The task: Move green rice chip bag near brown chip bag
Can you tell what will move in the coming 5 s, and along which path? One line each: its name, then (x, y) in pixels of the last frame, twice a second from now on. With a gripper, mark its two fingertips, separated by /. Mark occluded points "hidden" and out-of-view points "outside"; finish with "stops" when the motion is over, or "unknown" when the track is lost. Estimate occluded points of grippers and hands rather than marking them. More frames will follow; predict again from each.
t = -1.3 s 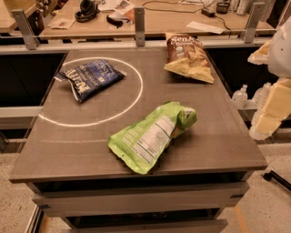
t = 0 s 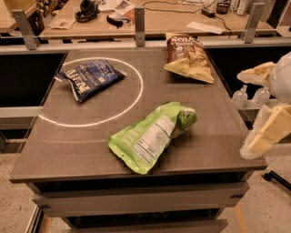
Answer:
green rice chip bag: (151, 136) (151, 136) (151, 136) (151, 136) (151, 136) (151, 136) (146, 137) (136, 140) (127, 148) (122, 154) (122, 152)
robot gripper: (238, 76)/(245, 156) (221, 89)/(230, 174) (205, 99)/(212, 188) (196, 98)/(201, 183) (186, 98)/(190, 177) (177, 97)/(181, 172) (167, 95)/(172, 167) (156, 106)/(161, 155) (151, 117)/(156, 152) (148, 125)/(154, 151) (149, 124)/(154, 149)

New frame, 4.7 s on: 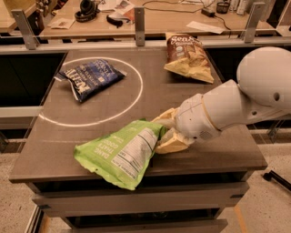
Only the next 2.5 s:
green rice chip bag: (122, 153) (131, 145) (157, 126) (173, 111) (178, 104) (185, 96)
robot gripper: (149, 125)/(154, 150) (158, 121)/(162, 145) (186, 111)/(184, 134) (203, 103)/(197, 125) (207, 94)/(200, 114) (212, 86)/(205, 105)

